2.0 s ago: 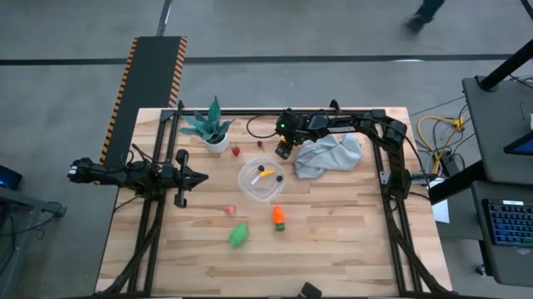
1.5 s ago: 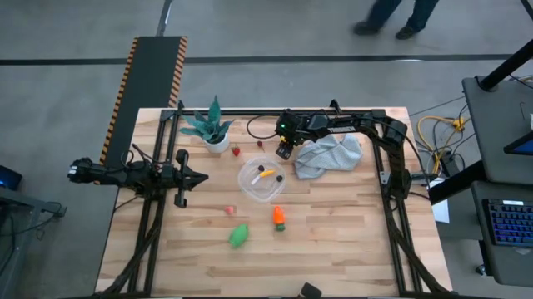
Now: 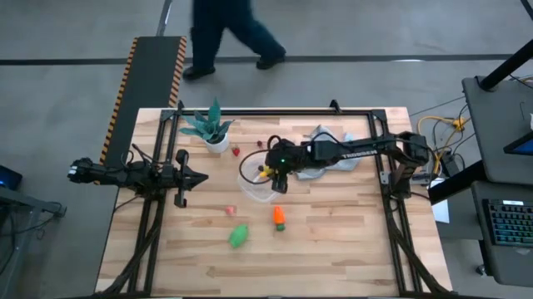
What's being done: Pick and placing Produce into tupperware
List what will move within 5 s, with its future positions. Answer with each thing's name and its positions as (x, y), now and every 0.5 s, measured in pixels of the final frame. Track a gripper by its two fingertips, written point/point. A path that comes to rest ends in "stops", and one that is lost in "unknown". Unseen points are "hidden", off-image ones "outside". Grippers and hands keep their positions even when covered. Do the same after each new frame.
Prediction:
yellow toy lemon: (266, 170) (266, 177) (268, 180) (270, 182) (271, 185) stops
robot's right gripper: (268, 174)/(270, 164) (266, 182)/(267, 173) (267, 185)/(269, 175) (267, 187)/(269, 176) (265, 185)/(267, 171) (271, 190)/(270, 176) (287, 224)/(281, 209) (284, 223)/(280, 209) (279, 211)/(282, 199) (286, 204)/(293, 195) (273, 212)/(282, 205)

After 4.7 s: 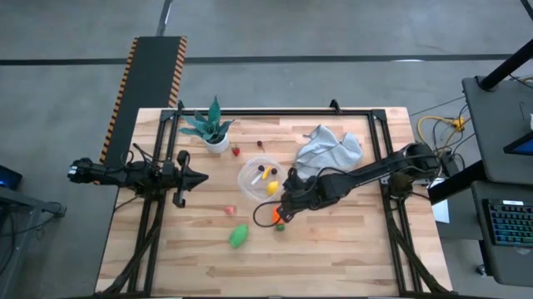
robot's right gripper: (285, 203)/(294, 195) (269, 207)/(278, 199) (265, 205)/(275, 197) (272, 214)/(282, 209) (272, 220)/(283, 216) (273, 218)/(284, 214) (274, 218)/(284, 215) (275, 218)/(284, 214) (277, 217)/(284, 214) (271, 218)/(278, 214) (258, 214)/(264, 209)

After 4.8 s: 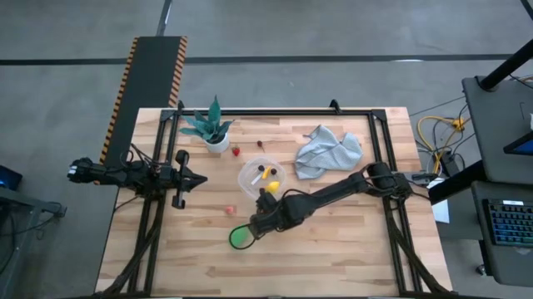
robot's right gripper: (263, 218)/(269, 213) (254, 196)/(260, 190) (262, 175)/(268, 169) (268, 173)/(273, 167) (265, 172)/(272, 164) (257, 157)/(262, 147) (257, 134)/(263, 126) (256, 140)/(262, 133) (254, 142)/(259, 135) (256, 147)/(261, 139) (257, 149)/(262, 141)

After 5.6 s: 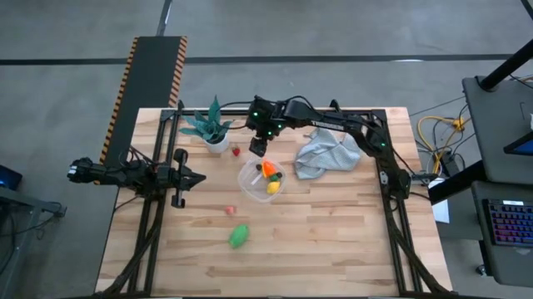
robot's left gripper: (206, 177)/(206, 177) (206, 177)/(206, 177) (205, 175)/(205, 175) (205, 175)/(205, 175) (205, 174)/(205, 174) (207, 174)/(207, 174) (221, 179)/(220, 190) (230, 195)/(230, 204) (229, 204)/(228, 214) (231, 207)/(231, 216) (233, 208)/(233, 217)
robot's right gripper: (252, 147)/(256, 138) (269, 170)/(270, 159) (312, 184)/(311, 175) (335, 181)/(333, 174) (338, 181)/(337, 176) (335, 177)/(334, 172) stops

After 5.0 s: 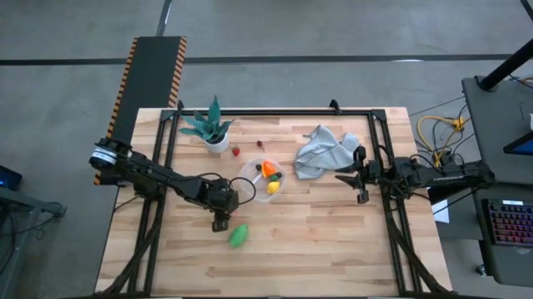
small pink toy fruit: (230, 210) (230, 210) hidden hidden hidden hidden (254, 179) stops
robot's left gripper: (233, 208)/(233, 217) (233, 209)/(233, 217) (233, 211)/(233, 213) (241, 204)/(241, 206) (256, 177)/(256, 179) (256, 177)/(256, 179) (256, 173)/(256, 182) (237, 191)/(240, 199) (243, 225)/(253, 232) (238, 245)/(249, 252) (236, 234)/(246, 241)

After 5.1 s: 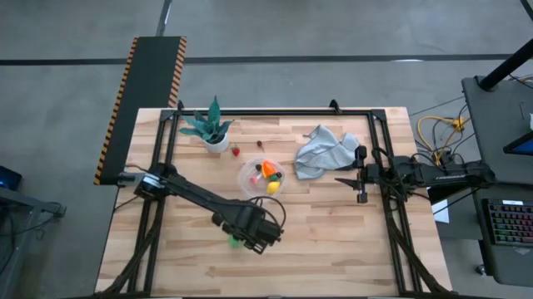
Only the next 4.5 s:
green toy vegetable: (238, 235) (238, 235) (241, 238) (247, 237) (246, 236) (244, 234) (246, 233) (247, 228) (253, 204) (259, 184)
robot's left gripper: (236, 233)/(246, 241) (237, 227)/(248, 238) (235, 234)/(246, 246) (239, 240)/(251, 250) (239, 238)/(251, 248) (240, 237)/(248, 243) (243, 236)/(251, 242) (241, 231)/(249, 237) (249, 211)/(257, 218) (257, 181)/(264, 187)

